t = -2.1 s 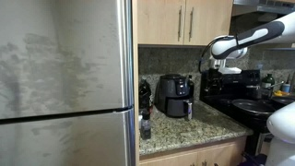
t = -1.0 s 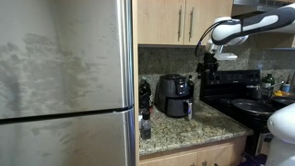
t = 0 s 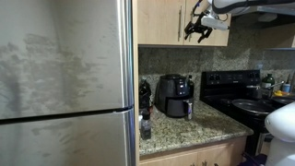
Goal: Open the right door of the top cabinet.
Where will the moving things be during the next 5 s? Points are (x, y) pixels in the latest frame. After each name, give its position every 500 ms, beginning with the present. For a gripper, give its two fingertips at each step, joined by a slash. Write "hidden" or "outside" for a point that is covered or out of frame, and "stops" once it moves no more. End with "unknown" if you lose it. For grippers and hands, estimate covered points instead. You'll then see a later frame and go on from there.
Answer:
light wooden cabinet door with bar handle: (207, 23) (207, 23) (207, 23) (207, 23) (207, 23) (207, 23) (207, 23) (207, 23) (210, 22) (213, 22) (218, 22)
gripper: (198, 42)/(186, 39) (199, 38)/(187, 35) (204, 27)/(192, 24) (204, 27)/(192, 24) (202, 28)/(190, 25) (204, 26)/(191, 26) (202, 25)/(192, 26) (195, 26)/(192, 26) (198, 24)/(196, 24) (208, 22)/(205, 22) (218, 20)/(215, 20)

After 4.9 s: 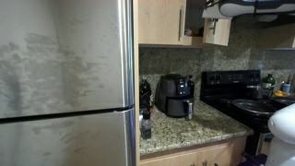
light wooden cabinet door with bar handle: (218, 22) (218, 22) (218, 22) (220, 22) (221, 22) (221, 22) (225, 21) (233, 21) (242, 21) (246, 21) (249, 21)
gripper: (217, 20)/(214, 20) (217, 20)/(214, 20) (218, 20)/(215, 20) (222, 19)/(219, 18) (224, 18)/(221, 18) (223, 18)/(220, 18) (231, 17)/(228, 17) (247, 15)/(244, 15) (261, 14)/(258, 14) outside/(291, 19) outside

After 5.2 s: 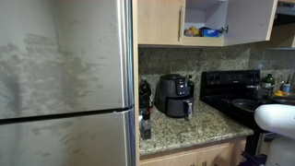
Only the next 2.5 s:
gripper: outside outside outside (280, 52)/(262, 50) (240, 51)/(222, 53) (227, 40)/(210, 42)

